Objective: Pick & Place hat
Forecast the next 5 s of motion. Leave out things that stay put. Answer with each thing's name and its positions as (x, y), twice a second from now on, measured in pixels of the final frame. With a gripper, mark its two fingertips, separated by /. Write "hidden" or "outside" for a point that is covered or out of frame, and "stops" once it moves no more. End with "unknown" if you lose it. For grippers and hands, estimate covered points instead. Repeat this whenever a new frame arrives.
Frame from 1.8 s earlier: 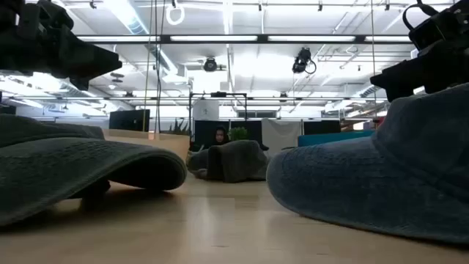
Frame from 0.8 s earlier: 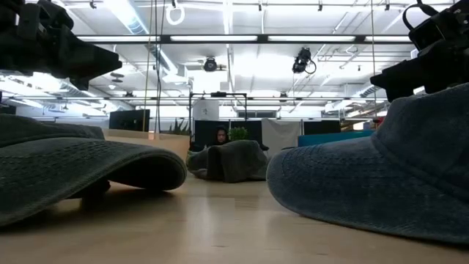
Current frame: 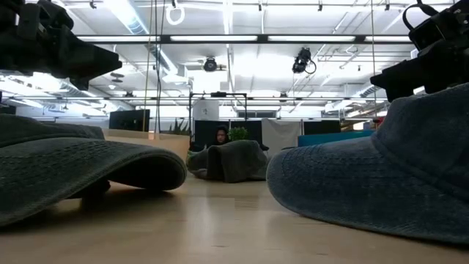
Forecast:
robot's left gripper: (121, 65)/(118, 59) (121, 65)/(118, 59) (121, 65)/(118, 59) (121, 65)/(118, 59) (121, 65)/(119, 59) (122, 68)/(121, 62) (118, 40)/(118, 34) (122, 31)/(122, 25) (132, 42)/(133, 35) (133, 43)/(136, 37) (140, 42)/(145, 37)
robot's right gripper: (382, 74)/(371, 81) (382, 74)/(371, 81) (382, 74)/(371, 81) (382, 74)/(371, 81) (382, 74)/(371, 81) (382, 74)/(371, 81) (382, 74)/(371, 81) (382, 74)/(371, 81) (379, 34)/(368, 42) (362, 27)/(359, 36) (338, 20)/(339, 26)

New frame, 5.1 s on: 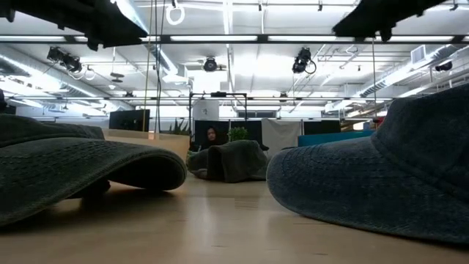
dark blue baseball cap: hidden hidden hidden hidden (304, 130) (318, 86) (371, 83) (401, 83) (399, 92) (399, 117) (396, 132)
robot's left gripper: (142, 42)/(147, 36) (144, 52)/(150, 49) stops
robot's right gripper: (329, 35)/(333, 39) (299, 113)/(304, 114) (299, 142)/(304, 142) (304, 158)/(308, 158) (304, 125)/(304, 125) (317, 50)/(317, 51) (383, 42)/(383, 42) (412, 53)/(413, 54) (406, 67)/(407, 67) (398, 97)/(402, 98) (377, 95)/(387, 98)

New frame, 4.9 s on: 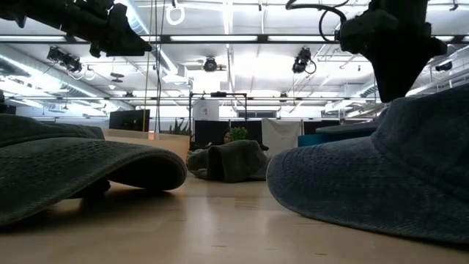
dark blue baseball cap: (396, 132) (396, 132) (396, 132) (396, 132) (396, 132) (396, 132) (396, 132) hidden hidden (407, 147) (407, 147)
blue denim baseball cap: (388, 170) (388, 170) (388, 170) (388, 170) (384, 168) (380, 167) (380, 166) (390, 118) (399, 100) (401, 97) (395, 86)
robot's left gripper: (144, 53)/(150, 49) (144, 53)/(150, 49) (144, 53)/(150, 49) (145, 51)/(151, 47) (149, 20)/(139, 5) (158, 28)/(149, 16) (160, 30)/(150, 17) (160, 30)/(150, 17) (161, 28)/(151, 15) (162, 22)/(153, 9) (163, 21)/(153, 7)
robot's right gripper: (383, 102)/(393, 103) (365, 70)/(371, 78) (331, 54)/(333, 65) (402, 53)/(379, 71) (419, 120)/(393, 129) (384, 109)/(363, 115) (403, 120)/(366, 129) (396, 130)/(393, 131) (378, 42)/(378, 42) (404, 109)/(404, 109) (372, 57)/(372, 57)

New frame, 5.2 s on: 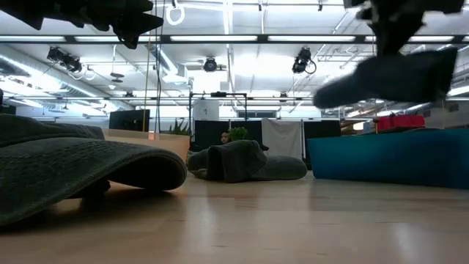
blue denim baseball cap: (392, 78) (414, 124) stops
olive green baseball cap: (244, 163) (244, 163) (244, 163) (244, 163) (244, 163) (244, 163) (244, 163) (244, 163) (244, 163) (231, 116) (188, 101)
robot's left gripper: (162, 21)/(153, 8) (162, 22)/(153, 8) (164, 26)/(157, 14) (166, 38)/(162, 27) (165, 51)/(162, 46) (193, 56)/(193, 55) (215, 119)/(214, 119) (217, 153)/(216, 155) (218, 155)/(218, 155) (215, 91)/(215, 91) (146, 46)/(146, 46)
robot's right gripper: (381, 70)/(381, 70) (408, 118)/(408, 118) (410, 124)/(404, 121) (378, 71)/(372, 74) (303, 51)/(301, 58) (296, 65)/(298, 71) (302, 70)/(303, 76) stops

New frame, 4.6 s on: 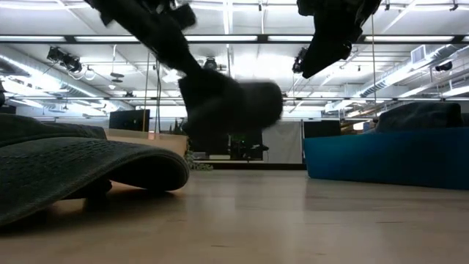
olive green baseball cap: (227, 104) (178, 100) (129, 96) (84, 92) (73, 93) (70, 100) (78, 111) (73, 139) (73, 142) (73, 145) (73, 147)
olive green baseball cap: (78, 165) (78, 165) (78, 165) (78, 165) (78, 165) (78, 165) (79, 165) (84, 165) (84, 165) (84, 165) (90, 155)
robot's left gripper: (204, 74)/(204, 74) (125, 61)/(125, 61) (95, 85)/(95, 85) (67, 71)/(67, 71) (81, 38)/(81, 37) (71, 71)/(71, 71) (69, 87)/(69, 86) (66, 108)/(63, 106) (95, 88)/(86, 78) (134, 108)/(110, 104) (120, 116)/(83, 107)

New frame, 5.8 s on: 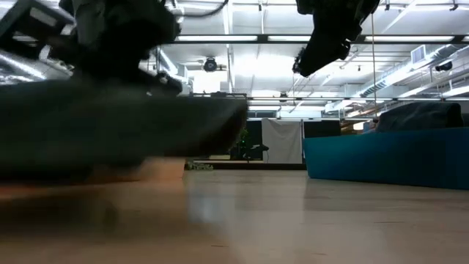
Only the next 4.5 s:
olive green baseball cap: (73, 147) (73, 149) (73, 150) (77, 151) (84, 152) (95, 153) (107, 154) stops
olive green baseball cap: (106, 128) (125, 85) (92, 89) (86, 104) (86, 114) (84, 119) (90, 116) stops
translucent orange plastic bin: (89, 154) (89, 154) (89, 154) (91, 154) (94, 153) (99, 152) (104, 152) stops
robot's left gripper: (132, 132)/(130, 131) (160, 57)/(159, 57) (81, 77)/(81, 77) (77, 96)/(76, 96) (73, 111)/(73, 111) (88, 117)/(88, 116) (91, 113)/(88, 108) (118, 84)/(114, 77) (160, 74)/(161, 74) (171, 79)/(173, 80)
robot's right gripper: (301, 68)/(303, 75) (302, 69)/(303, 75) (301, 68)/(303, 75) (301, 68)/(303, 75) (301, 68)/(303, 75) (301, 68)/(303, 75) (299, 67)/(301, 74) (302, 65)/(302, 72) (359, 25)/(357, 47) outside

